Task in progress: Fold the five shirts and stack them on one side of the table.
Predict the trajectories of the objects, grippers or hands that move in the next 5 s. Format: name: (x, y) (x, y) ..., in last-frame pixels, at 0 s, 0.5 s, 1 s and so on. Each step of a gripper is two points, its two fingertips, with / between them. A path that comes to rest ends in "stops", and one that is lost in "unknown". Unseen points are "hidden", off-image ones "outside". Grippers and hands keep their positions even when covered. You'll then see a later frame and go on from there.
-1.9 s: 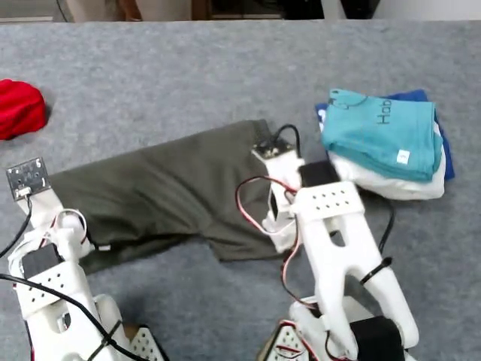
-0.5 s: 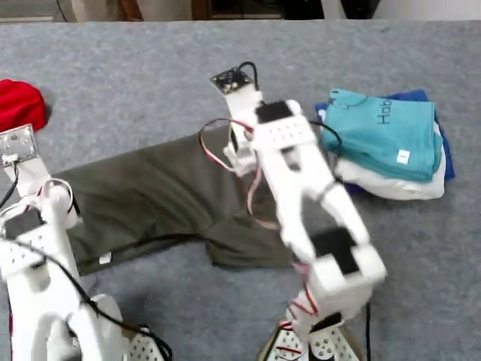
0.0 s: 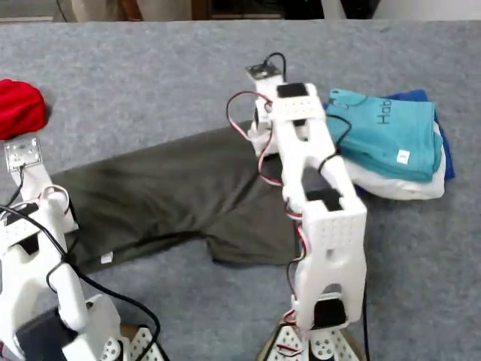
olive green shirt: (174, 196) (173, 196) (173, 196) (173, 196) (173, 197) (170, 196) (162, 194) (156, 193) stops
left gripper: (78, 228)/(65, 234) (72, 245)/(60, 251) (83, 259)/(74, 265) (83, 259)/(74, 265) (83, 259)/(74, 265) (83, 259)/(74, 265) (83, 259)/(74, 265) (83, 259)/(74, 265) (82, 259)/(73, 265) (78, 253)/(67, 260) (69, 238)/(53, 247)
right gripper: (266, 154)/(277, 151) (271, 170)/(286, 163) (264, 243)/(270, 224) (256, 261)/(258, 242) (248, 260)/(250, 246) (239, 236)/(241, 228) (228, 187)/(230, 179) (219, 150)/(223, 142) (224, 159)/(234, 148) (233, 168)/(246, 155) (245, 177)/(258, 163)

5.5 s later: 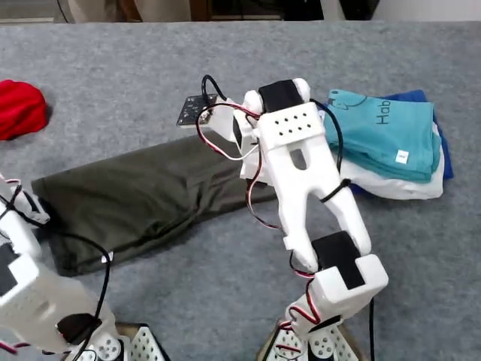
olive green shirt: (156, 193) (159, 193) (170, 190) (198, 179) (216, 174) (223, 172) (223, 172) (223, 172) (223, 172) (225, 174) (226, 176)
left gripper: (60, 223)/(39, 235) (68, 220)/(55, 228) (91, 197)/(83, 201) (160, 158)/(151, 160) (233, 161)/(224, 160) (269, 163)/(259, 161) (214, 107)/(188, 106) (101, 137)/(71, 141) (94, 183)/(66, 196) (95, 191)/(68, 206) (97, 196)/(70, 211)
right gripper: (257, 185)/(271, 171) (257, 185)/(271, 171) (263, 183)/(277, 170) (298, 182)/(314, 168) (348, 187)/(367, 175) (360, 188)/(380, 177) (344, 178)/(364, 168) (236, 165)/(253, 155) (224, 163)/(237, 155) (273, 187)/(281, 182) (255, 171)/(267, 165)

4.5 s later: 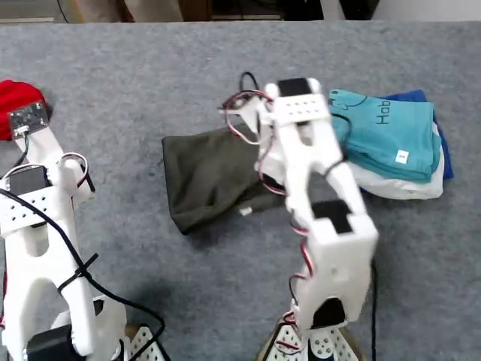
olive green shirt: (225, 174) (226, 176) (227, 178) (228, 179) (228, 179) (225, 179) (221, 178) (219, 178) (218, 176) (242, 153) (338, 111)
left gripper: (95, 191)/(68, 206) (97, 196)/(70, 211) (98, 201)/(71, 216) (110, 195)/(83, 208) (171, 144)/(144, 153) (170, 150)/(160, 153) (129, 145)/(109, 149) (80, 185)/(59, 196) (57, 214)/(39, 230) stops
right gripper: (273, 187)/(281, 182) (255, 171)/(267, 165) (262, 185)/(273, 179) (283, 212)/(293, 206) (295, 211)/(307, 203) (293, 219)/(305, 211) (285, 211)/(298, 204) (258, 191)/(278, 185) (242, 169)/(257, 166) (267, 139)/(277, 137) (344, 102)/(353, 103)

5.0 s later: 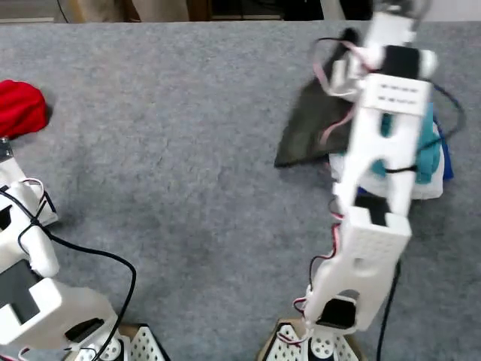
olive green shirt: (338, 111) (377, 124) (387, 134) (392, 138) (392, 141) stops
left gripper: (56, 214)/(38, 230) (56, 214)/(38, 230) (57, 218)/(39, 233) (27, 205)/(8, 224) outside outside outside outside outside outside outside
right gripper: (344, 102)/(353, 103) (412, 128)/(421, 132) (429, 138)/(438, 142) (425, 139)/(438, 144) (365, 140)/(379, 144) (402, 89)/(419, 95) (407, 141)/(418, 146) (436, 132)/(447, 138) (450, 140)/(462, 147) (453, 136)/(465, 144) (451, 126)/(465, 134)

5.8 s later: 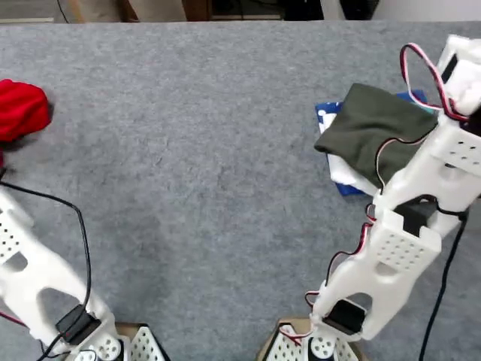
red shirt: (18, 113) (41, 145) (64, 177) (77, 196) (88, 190) (151, 162) (191, 153) (196, 153) stops
left gripper: outside outside outside (41, 237)/(32, 236) (16, 284)/(7, 286) (57, 252)/(44, 250) (136, 241)/(101, 243) (160, 222)/(122, 219) (166, 196)/(132, 190) (170, 196)/(141, 190) (166, 193)/(142, 191)
right gripper: (446, 109)/(464, 117) (324, 128)/(341, 128) (202, 148)/(219, 139) (115, 177)/(128, 165) (104, 200)/(110, 193) (185, 150)/(193, 145) (238, 150)/(247, 147) (244, 153)/(253, 150) stops

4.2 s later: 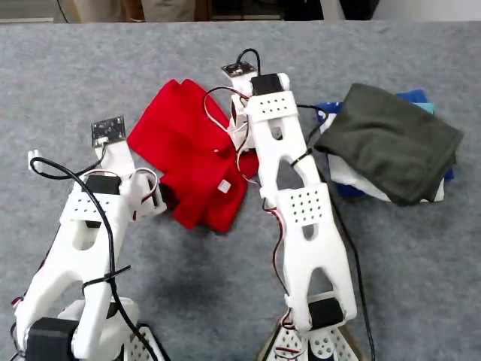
red shirt: (198, 153) (197, 153) (196, 154) (196, 155) (191, 164) (176, 188) (161, 207) (161, 209) (172, 208) (179, 210) (179, 210)
left gripper: (176, 199)/(143, 192) (167, 194)/(140, 190) (166, 192)/(143, 193) (162, 200)/(148, 200) (127, 210)/(120, 214) (62, 230)/(60, 241) (35, 251)/(35, 261) (27, 256)/(27, 265) (36, 249)/(34, 259) (46, 244)/(43, 256) (49, 246)/(45, 258)
right gripper: (244, 153)/(253, 150) (244, 153)/(253, 150) (244, 153)/(253, 150) (244, 153)/(253, 150) (254, 148)/(264, 145) (248, 133)/(262, 129) (208, 135)/(223, 128) (219, 156)/(228, 152) (255, 170)/(266, 164) (247, 161)/(262, 153) (189, 144)/(206, 134)

